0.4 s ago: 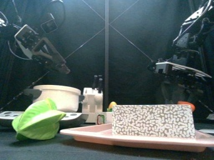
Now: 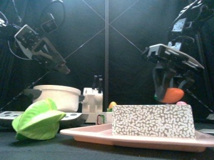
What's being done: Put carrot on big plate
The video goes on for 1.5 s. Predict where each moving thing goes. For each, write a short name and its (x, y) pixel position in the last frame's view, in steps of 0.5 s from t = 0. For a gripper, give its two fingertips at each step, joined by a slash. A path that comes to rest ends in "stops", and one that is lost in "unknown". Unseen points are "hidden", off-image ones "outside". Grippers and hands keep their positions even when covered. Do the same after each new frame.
orange toy carrot: (171, 96) (154, 93) (152, 103) (148, 111)
right gripper: (159, 101)/(171, 99) (143, 98)/(155, 97) (141, 107)/(155, 106) (138, 114)/(151, 112)

